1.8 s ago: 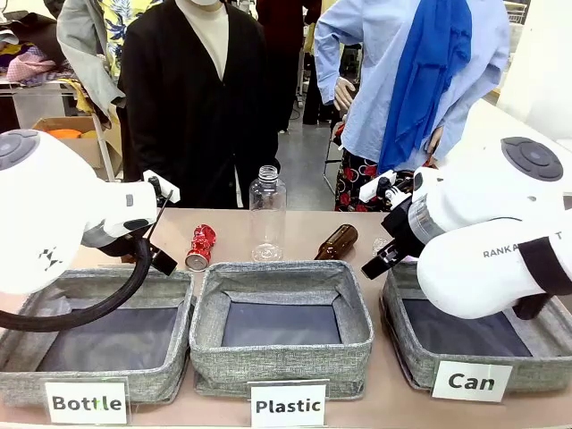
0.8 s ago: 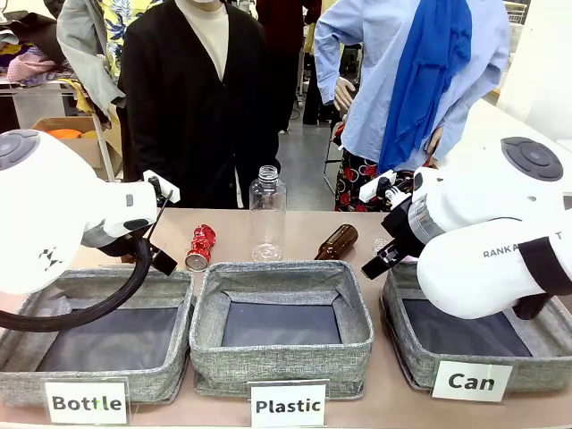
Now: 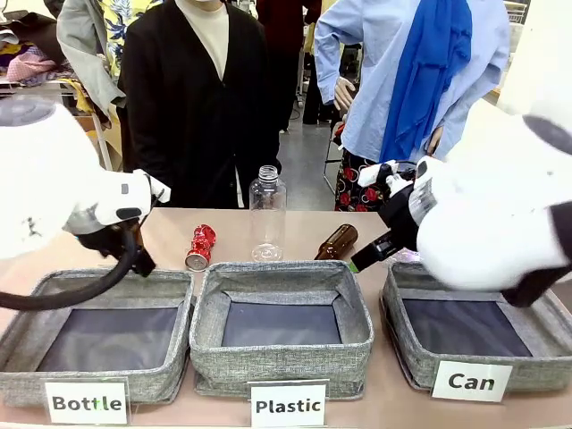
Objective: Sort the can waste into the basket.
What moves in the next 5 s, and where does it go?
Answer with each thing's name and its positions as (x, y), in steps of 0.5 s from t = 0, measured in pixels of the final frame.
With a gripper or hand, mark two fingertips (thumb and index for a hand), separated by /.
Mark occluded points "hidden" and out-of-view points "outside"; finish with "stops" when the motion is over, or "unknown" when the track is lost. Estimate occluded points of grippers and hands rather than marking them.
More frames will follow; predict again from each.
hand on the left: outside outside outside outside outside outside outside (184, 170)/(179, 177) (165, 203)/(143, 200) (145, 228)/(105, 216) (135, 222)/(97, 229)
robot's left gripper: (142, 277)/(108, 254) (118, 268)/(77, 242) (122, 273)/(83, 248) (127, 272)/(89, 248) (117, 251)/(107, 239) outside outside outside stops
robot's right gripper: (384, 252)/(352, 267) (406, 244)/(374, 242) (392, 253)/(358, 254) (395, 255)/(362, 255) (479, 258)/(460, 236) outside outside outside outside/(554, 191) (516, 221)/(479, 200) (524, 219)/(488, 197)

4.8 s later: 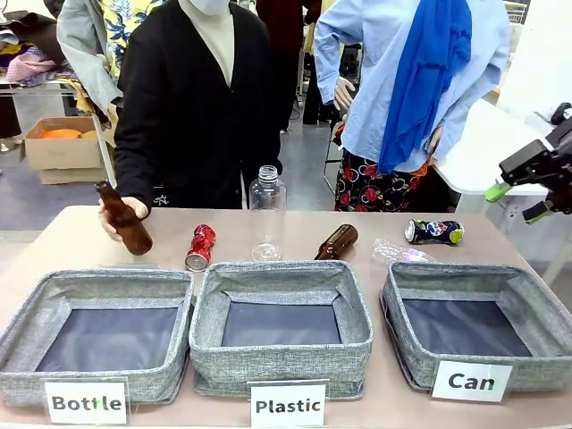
brown glass bottle: (125, 221) (122, 265) (127, 321) (132, 335) (135, 336) (135, 336) (131, 334) stops
hand on the left: (143, 214)/(102, 207) (133, 260)/(95, 276) (131, 317)/(93, 339) (146, 295)/(117, 315) (200, 214)/(192, 227) (232, 167)/(237, 175) (232, 169)/(238, 178) (239, 169)/(243, 178) (243, 167)/(246, 175) (271, 165)/(271, 174) (320, 184)/(320, 193)
robot's right gripper: (523, 220)/(487, 198) (503, 198)/(466, 183) (473, 192)/(437, 186) (467, 198)/(434, 197) (451, 182)/(439, 198) (454, 192)/(444, 208) (448, 189)/(439, 206) (435, 198)/(436, 217) (428, 215)/(431, 232) (428, 225)/(433, 240) (431, 229)/(438, 243)

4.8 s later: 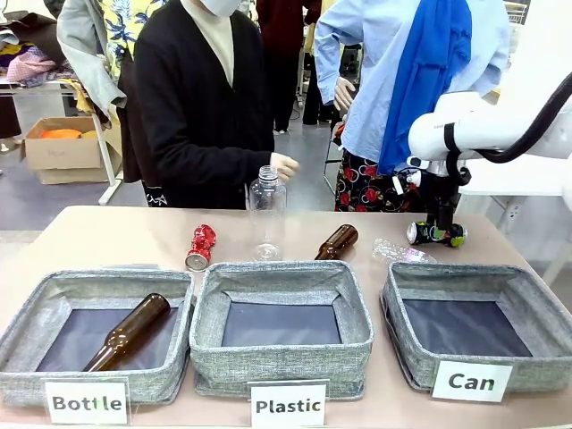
black Pepsi can: (437, 234) (439, 235) (446, 233) (466, 227) (497, 219) (528, 211) (531, 227) (526, 249) (527, 258) (487, 306) (476, 318)
small plastic bottle with blue cap: (407, 256) (407, 256) (407, 256) (390, 239) (347, 194) (304, 150) (263, 153) (223, 167) (242, 276) (263, 309) (273, 316)
hand on the left: (298, 164)/(294, 174) (353, 214)/(359, 222) (380, 242)/(391, 250) (367, 234)/(380, 243) (324, 194)/(341, 204) (281, 154)/(301, 165) (243, 152)/(264, 168) (206, 161)/(228, 182) (236, 240)/(232, 269) (246, 259)/(239, 287) (239, 212)/(238, 227)
robot's right gripper: (430, 229)/(437, 243) (431, 229)/(438, 243) (433, 240)/(435, 243) (465, 230)/(467, 234) (528, 227)/(526, 227) (523, 219)/(519, 220) (543, 213)/(542, 215) (517, 253)/(521, 264) (515, 245)/(532, 271) (515, 246)/(535, 274) (511, 246)/(531, 271)

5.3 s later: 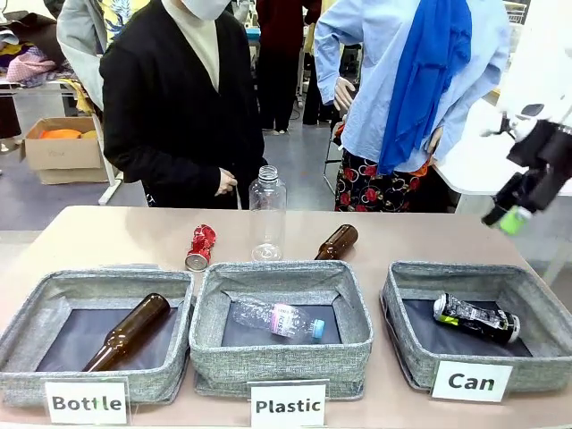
large clear plastic bottle: (267, 215) (267, 215) (267, 215) (267, 215) (267, 215) (267, 215) (267, 215) (268, 215) (274, 213) (282, 222) (286, 257)
hand on the left: (233, 176)/(237, 183) (237, 177)/(241, 185) (240, 178)/(245, 186) (240, 173)/(244, 182) (232, 180)/(235, 189) (225, 186)/(226, 195) (230, 183)/(229, 193) (252, 180)/(250, 196) (275, 190)/(270, 219) (293, 206)/(282, 231) (299, 238)/(298, 256)
robot's left gripper: outside outside outside outside outside outside (132, 190)/(83, 204) (149, 186)/(99, 199) (169, 181)/(126, 196) (119, 166)/(81, 188) (69, 175)/(32, 201)
robot's right gripper: (488, 226)/(503, 229) (471, 193)/(487, 166) (467, 181)/(481, 145) (469, 185)/(483, 151) stops

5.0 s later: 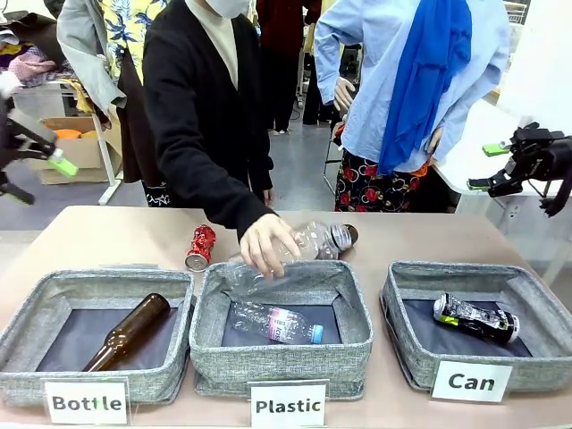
brown glass bottle: (334, 247) (334, 247) (334, 247) (334, 247) (334, 247) (334, 247) (334, 247) (334, 247) (334, 247) (334, 246) (327, 222)
small plastic bottle with blue cap: (278, 323) (275, 335) (276, 339) stops
large clear plastic bottle: (286, 257) (286, 305) stops
hand on the left: (299, 238)/(298, 256) (296, 282)/(298, 308) (301, 184)/(294, 191) (241, 168)/(245, 179) (244, 166)/(248, 177) (243, 167)/(247, 177) (242, 166)/(245, 175) (243, 166)/(245, 174) (240, 167)/(242, 174) (235, 168)/(237, 176) (235, 168)/(238, 178)
hand on the right: (266, 199)/(269, 206) (263, 200)/(265, 206) outside (256, 198)/(259, 206) (263, 195)/(265, 201) (261, 197)/(263, 203) (268, 202)/(272, 208) (299, 198)/(304, 202) (318, 215)/(330, 218) (324, 236)/(345, 240) (318, 214)/(340, 222)
robot's left gripper: (69, 175)/(32, 201) (136, 180)/(99, 200) (7, 176)/outside outside (99, 167)/(61, 192) (175, 189)/(135, 202) (176, 188)/(135, 201) (201, 198)/(162, 199) (217, 224)/(181, 217) (219, 247)/(186, 237) (213, 253)/(202, 250)

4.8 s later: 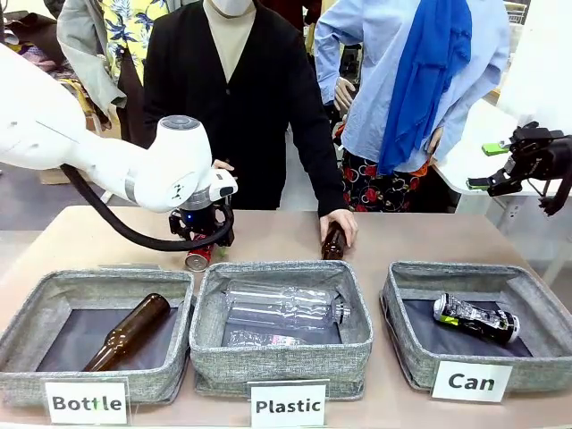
brown glass bottle: (333, 245) (316, 189) (275, 174) (234, 159) (175, 197) (104, 281) (92, 311) (96, 324) (99, 338) stops
crushed red can: (200, 248) (202, 248) (171, 220) (140, 192) (44, 182) hidden hidden hidden (7, 181) (168, 213) (257, 228)
hand on the left: (233, 168)/(235, 178) (238, 168)/(241, 179) (231, 160)/(240, 177) (225, 152)/(240, 175) (184, 182)/(164, 203) (120, 250)/(87, 274) (144, 232)/(121, 253) (192, 191)/(183, 207) (240, 149)/(245, 161) (239, 147)/(244, 159) outside
hand on the right: (324, 240)/(349, 245) (310, 175)/(328, 188) (278, 165)/(285, 181) (245, 155)/(241, 175) (267, 199)/(273, 204) (270, 205)/(276, 210) (268, 205)/(273, 210) (265, 205)/(270, 210) (263, 205)/(267, 210) (266, 197)/(269, 203) (270, 196)/(273, 201)
robot's left gripper: (214, 255)/(197, 250) (208, 251)/(205, 250) (200, 235)/(184, 233) (163, 194)/(147, 189) (88, 194)/(83, 183) outside outside outside (31, 193)/(25, 189) (194, 221)/(185, 208) (310, 250)/(302, 233)

